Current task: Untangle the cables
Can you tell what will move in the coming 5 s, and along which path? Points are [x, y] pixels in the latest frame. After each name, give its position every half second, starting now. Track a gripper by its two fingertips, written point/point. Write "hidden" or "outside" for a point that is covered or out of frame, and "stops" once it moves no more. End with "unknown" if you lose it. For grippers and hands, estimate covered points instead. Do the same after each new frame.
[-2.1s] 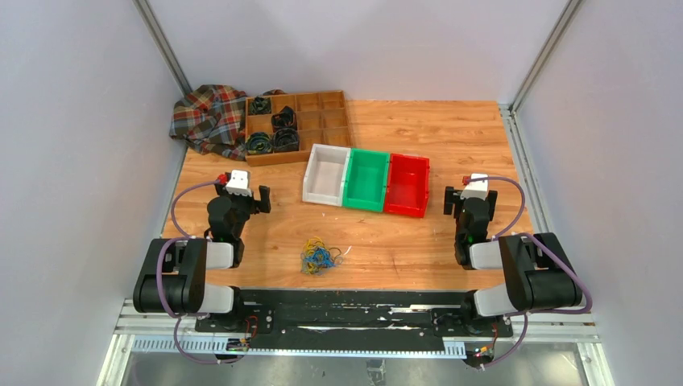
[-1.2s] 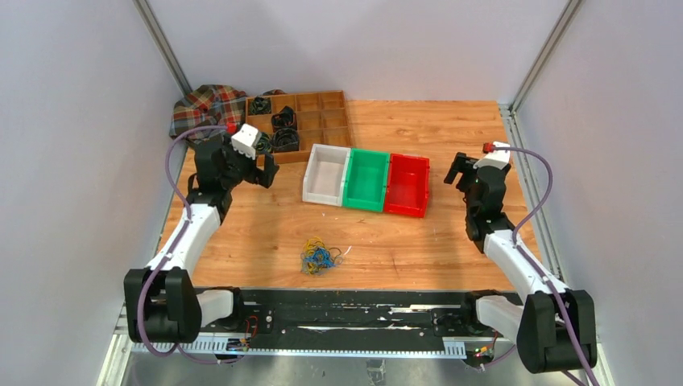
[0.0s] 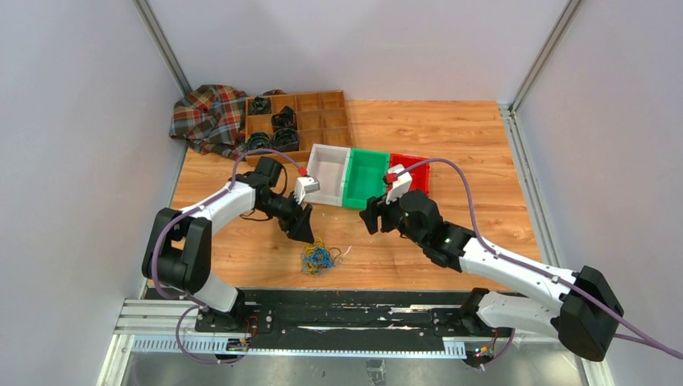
tangled bundle of yellow, blue and dark cables: [319, 257] [315, 253] [312, 239] [310, 240] [310, 238] [315, 235] [331, 226] [334, 227] [330, 233] [324, 236] [326, 239]
robot's left gripper: [309, 231]/[315, 241] [313, 233]/[313, 233] [311, 216]/[312, 217] [311, 221]/[311, 221] [313, 217]/[314, 217] [315, 219]/[315, 219] [304, 209]/[310, 220] [309, 212]/[316, 228] [312, 217]/[316, 226] [313, 209]/[313, 210] [316, 198]/[316, 198]
robot's right gripper: [361, 212]/[380, 202] [353, 215]/[371, 206] [324, 218]/[345, 202] [314, 218]/[334, 201] [312, 217]/[330, 200] [317, 203]/[323, 199] [329, 198]/[330, 198] [321, 204]/[322, 204] [313, 205]/[314, 204] [313, 204]/[314, 202] [307, 207]/[316, 201]

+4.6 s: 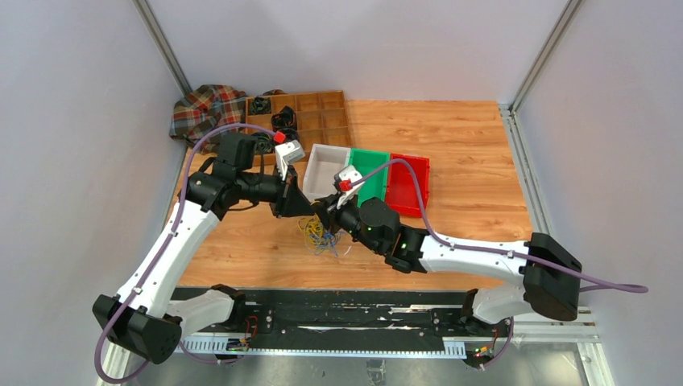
tangled bundle of yellow, blue and dark cables: [322, 236] [328, 240] [333, 243] [334, 244] [334, 248] [331, 248] [318, 244] [318, 239] [318, 241] [310, 230] [303, 223]
robot's left gripper: [315, 211]/[315, 211] [314, 186]/[315, 186] [303, 150]/[303, 150] [264, 77]/[264, 77] [248, 149]/[249, 149] [252, 199]/[272, 218] [295, 209]/[302, 236] [299, 206]/[307, 237] [303, 207]/[309, 224] [302, 213]/[302, 213] [297, 204]/[297, 204]
robot's right gripper: [310, 203]/[314, 200] [311, 212]/[320, 207] [321, 223]/[330, 218] [320, 230]/[335, 223] [328, 224]/[330, 223] [322, 226]/[322, 226] [309, 221]/[309, 220] [313, 215]/[313, 215] [311, 215]/[312, 215] [303, 221]/[304, 220] [297, 218]/[302, 214]

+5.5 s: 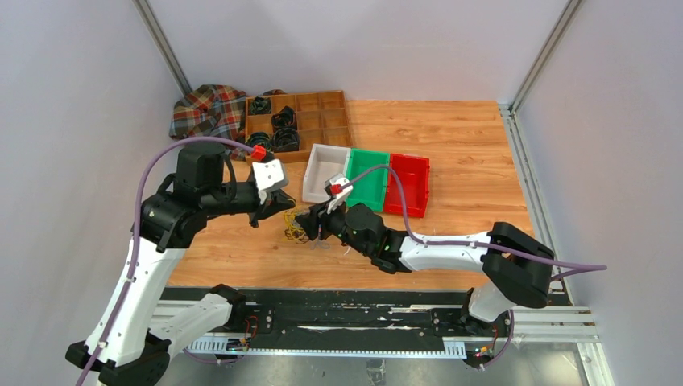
tangled bundle of yellow, blue and dark cables: [300, 226] [299, 236] [301, 233] [311, 243] [299, 238] [307, 237] [315, 247] [311, 248] [317, 257] stops
robot's left gripper: [296, 204]/[296, 204] [295, 207]/[295, 207] [295, 202]/[295, 203] [299, 204]/[299, 204] [299, 205]/[299, 206] [301, 201]/[301, 202] [293, 172]/[293, 172] [272, 125]/[272, 126] [271, 150]/[271, 150] [270, 188]/[270, 188] [256, 191]/[256, 191]
robot's right gripper: [296, 216]/[309, 207] [297, 201]/[311, 192] [310, 215]/[329, 203] [314, 219]/[333, 200] [293, 214]/[312, 193] [286, 196]/[304, 182] [301, 207]/[318, 197] [299, 210]/[321, 199] [297, 224]/[318, 207] [307, 240]/[323, 225] [324, 247]/[325, 245]

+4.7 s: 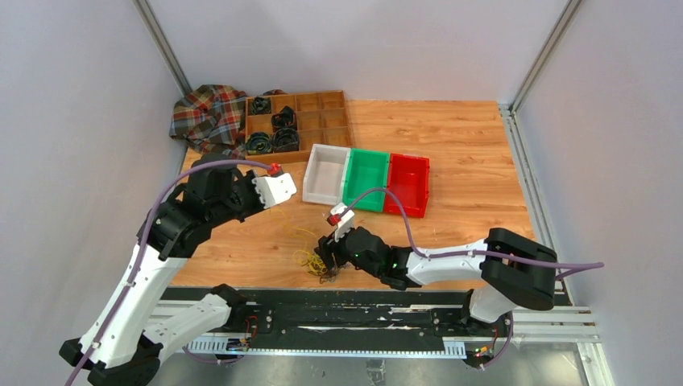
tangled bundle of yellow, blue and dark cables: [319, 262] [320, 257] [310, 254] [305, 249] [306, 236] [309, 223] [315, 208] [318, 214] [346, 223] [340, 231] [323, 236]
robot's left gripper: [263, 190]/[263, 190] [248, 188]/[256, 205] [291, 209]/[297, 240] [300, 232]/[302, 248] [307, 227]/[307, 227] [310, 218]/[311, 219] [292, 196]/[293, 197] [266, 224]/[266, 225] [271, 208]/[274, 241] [308, 192]/[314, 224] [316, 203]/[318, 216]
robot's right gripper: [315, 248]/[329, 235] [325, 234]/[326, 234] [306, 235]/[306, 235] [299, 232]/[299, 231] [314, 226]/[324, 217] [317, 216]/[321, 213] [363, 199]/[363, 199] [407, 185]/[407, 185] [387, 184]/[388, 183] [340, 200]/[340, 200] [317, 206]/[317, 206]

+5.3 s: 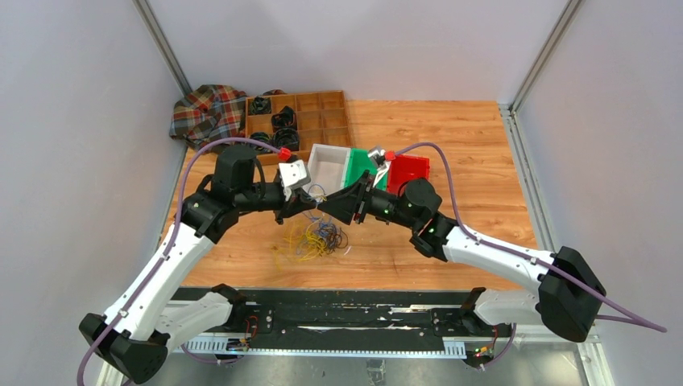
robot's left gripper: [316, 204]/[316, 205] [316, 198]/[317, 199] [316, 200]/[316, 201] [316, 199]/[316, 200] [309, 201]/[309, 202] [290, 212]/[290, 213] [296, 206]/[296, 207] [297, 205]/[298, 206] [300, 210]/[300, 211] stops
robot's right gripper: [318, 205]/[322, 199] [322, 205]/[327, 200] [317, 204]/[320, 200] [320, 203]/[320, 203] [354, 188]/[355, 188] [371, 181]/[376, 178] [303, 221]/[314, 206] [305, 211]/[310, 206] [311, 205]/[322, 195] [317, 202]/[330, 191] [314, 199]/[329, 187]

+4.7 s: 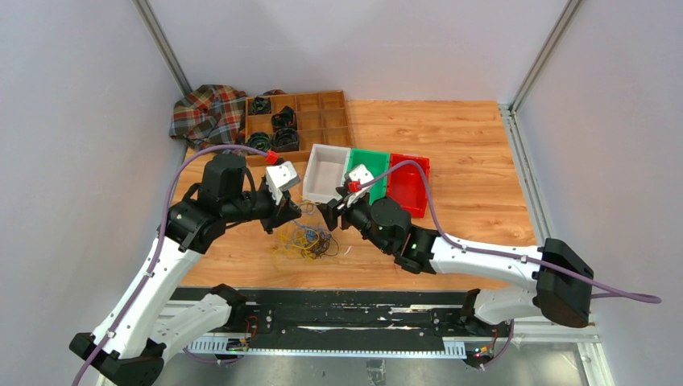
tangled bundle of yellow, blue and dark cables: [306, 239] [313, 239] [319, 240] [321, 242] [320, 241] [320, 240] [325, 238] [331, 237] [329, 238] stops
robot's left gripper: [301, 213]/[302, 213] [302, 213]/[303, 214] [291, 204]/[303, 224] [307, 216]/[315, 235] [318, 219]/[321, 229] [313, 216]/[313, 216] [265, 192]/[275, 200] [300, 193]/[315, 226] [332, 207]/[338, 228] [328, 189]/[328, 189] [312, 174]/[312, 174]
robot's right gripper: [316, 202]/[335, 189] [314, 194]/[318, 190] [331, 186]/[332, 185] [323, 199]/[323, 199] [318, 203]/[319, 202] [340, 189]/[341, 189] [384, 176]/[384, 175] [343, 162]/[343, 161] [330, 134]/[331, 133] [328, 171]/[337, 160] [312, 206]/[323, 185]

